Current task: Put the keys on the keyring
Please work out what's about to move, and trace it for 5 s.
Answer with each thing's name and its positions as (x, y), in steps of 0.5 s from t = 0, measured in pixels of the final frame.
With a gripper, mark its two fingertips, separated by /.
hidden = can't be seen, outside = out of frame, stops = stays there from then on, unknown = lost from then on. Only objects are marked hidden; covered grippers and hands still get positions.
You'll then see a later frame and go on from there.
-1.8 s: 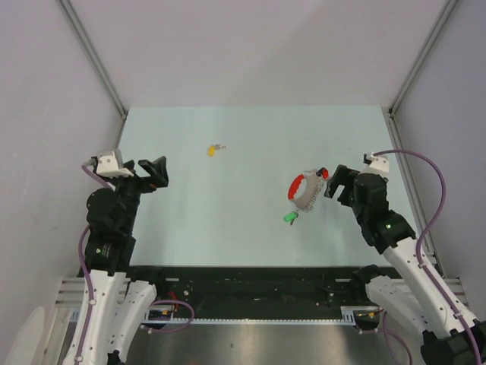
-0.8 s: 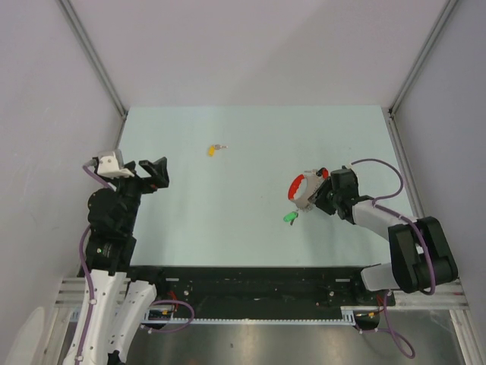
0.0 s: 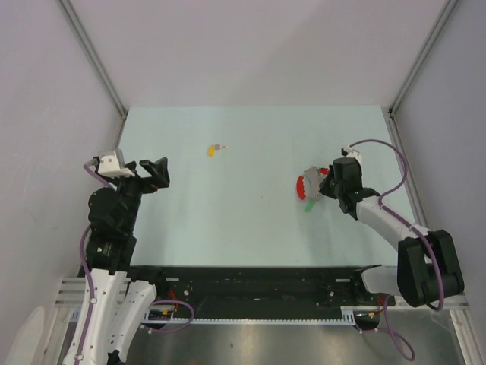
metal keyring holder with red grip and tagged keys: (312, 186) (289, 194) (280, 207) (280, 208) (279, 204) stops
robot's left gripper: (137, 161)/(165, 157) (137, 161)/(165, 157) (138, 161)/(166, 157) (141, 161)/(168, 157) (143, 160)/(170, 157) (145, 160)/(172, 157) (149, 158)/(175, 157) (175, 166)/(198, 166) (186, 169)/(209, 172) (229, 195)/(251, 203) (231, 195)/(254, 203)
robot's right gripper: (321, 185)/(321, 185) (281, 201)/(281, 201) (266, 216)/(274, 210) (281, 223)/(288, 218) (279, 227)/(284, 222) (273, 226)/(277, 222) (269, 214)/(269, 214) (271, 221)/(276, 216) (275, 214)/(279, 212) (286, 211)/(292, 210) (272, 226)/(276, 226)

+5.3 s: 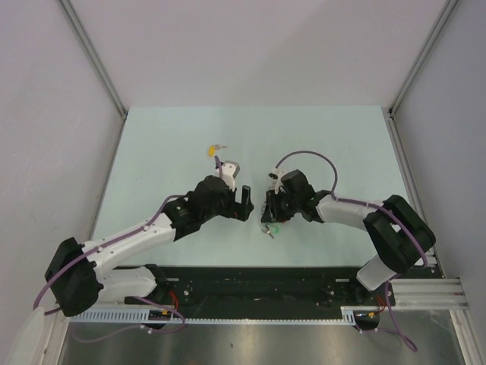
metal keyring holder with red grip and tagged keys: (276, 205) (277, 204) (278, 204) (278, 204) (278, 204) (275, 202) (271, 197) (275, 199) (276, 207) (276, 212) (275, 215)
robot's left gripper: (230, 199)/(252, 206) (245, 213)/(258, 218) (257, 220)/(265, 223) (261, 223)/(265, 224) (264, 223)/(264, 223) (263, 204)/(263, 204) (269, 183)/(269, 183) (276, 182)/(276, 182) (276, 188)/(276, 188) (278, 195)/(278, 195) (278, 199)/(278, 199)
robot's right gripper: (262, 220)/(267, 219) (289, 194)/(295, 194) (296, 200)/(302, 199) (296, 200)/(303, 200) (297, 202)/(304, 202) (290, 197)/(300, 196) (289, 190)/(301, 187) (285, 189)/(300, 181) (288, 192)/(296, 183) (282, 196)/(287, 190) (279, 198)/(281, 195)

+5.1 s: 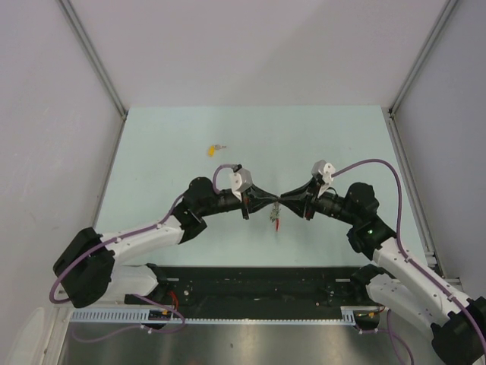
key with yellow tag: (215, 149) (215, 149) hidden hidden (215, 149) (216, 155) (215, 182) hidden (237, 219) (236, 217) (234, 216)
robot's left gripper: (278, 199)/(278, 199) (275, 191)/(279, 201) (236, 139)/(257, 149) (205, 152)/(221, 149) (206, 154)/(214, 152) (214, 160)/(214, 160) (231, 209)/(231, 209) (231, 233)/(238, 236) (233, 206)/(243, 210) (235, 212)/(246, 217) (216, 215)/(225, 217)
robot's right gripper: (279, 198)/(280, 195) (281, 197)/(281, 197) (287, 193)/(287, 193) stops

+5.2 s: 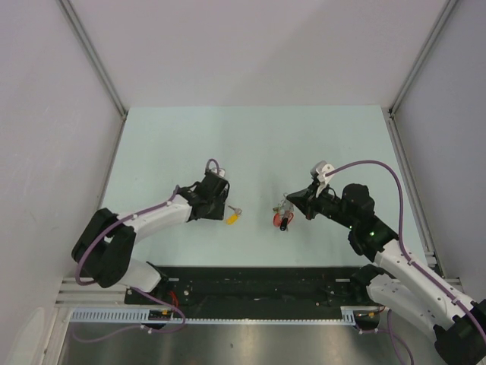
key with yellow tag: (234, 215) (234, 215) (234, 216) (232, 210) (229, 201) (224, 194) (224, 207) (230, 216) (226, 215) (219, 214) (219, 214)
robot's left gripper: (211, 213)/(221, 214) (231, 210)/(239, 213) (242, 209)/(245, 211) (240, 212)/(243, 214) (238, 213)/(238, 213) (223, 187)/(223, 187) (222, 213)/(222, 213) (236, 212)/(236, 212) (221, 206)/(221, 206) (207, 211)/(212, 205) (186, 189)/(204, 184)

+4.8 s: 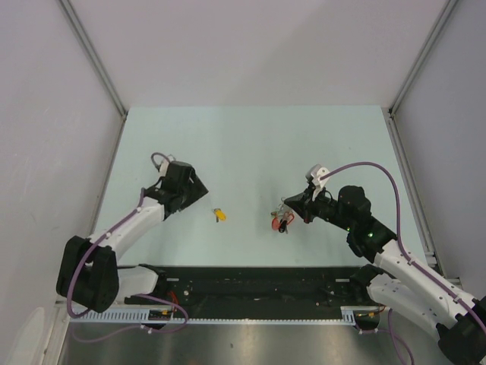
key with yellow tag: (219, 214) (219, 215) (220, 215) (220, 216) (220, 216) (220, 217) (221, 216) (222, 215) (224, 214) (230, 205) (232, 203)
robot's left gripper: (191, 200)/(205, 190) (195, 186)/(212, 197) (210, 199)/(215, 209) (212, 202)/(216, 211) (214, 202)/(216, 210) (214, 203)/(217, 211) (215, 208)/(217, 214) (216, 210)/(217, 211) (224, 210)/(224, 210) (228, 194)/(228, 194) (230, 205)/(230, 205)

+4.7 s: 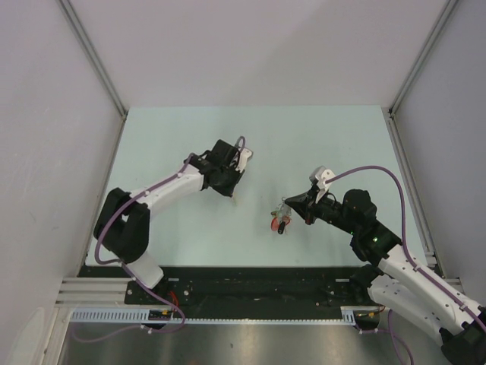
metal keyring holder with red grip and tagged keys: (281, 217) (281, 217) (280, 217) (280, 217) (280, 217) (280, 217) (280, 217) (280, 217) (277, 217) (273, 217) (268, 221)
key with yellow tag: (233, 198) (231, 207) (229, 214) (228, 215) (230, 216) (232, 216) (232, 217) (232, 217) (238, 210) (246, 199) (251, 200)
robot's left gripper: (232, 193)/(232, 193) (227, 212)/(227, 212) (223, 212)/(223, 212) (219, 214)/(223, 215) (220, 212)/(227, 214) (224, 212)/(227, 213) (221, 216)/(224, 217) (223, 216)/(223, 216) (230, 200)/(230, 200) (243, 176)/(243, 176) (249, 196)/(249, 196)
robot's right gripper: (286, 200)/(286, 200) (285, 200)/(285, 200) (285, 201)/(285, 201) (284, 201)/(284, 201) (284, 201)/(284, 201) (284, 201)/(284, 201) (284, 201)/(284, 201) (284, 202)/(284, 202) (283, 202)/(283, 202) (278, 199)/(278, 199) (271, 206)/(271, 206)

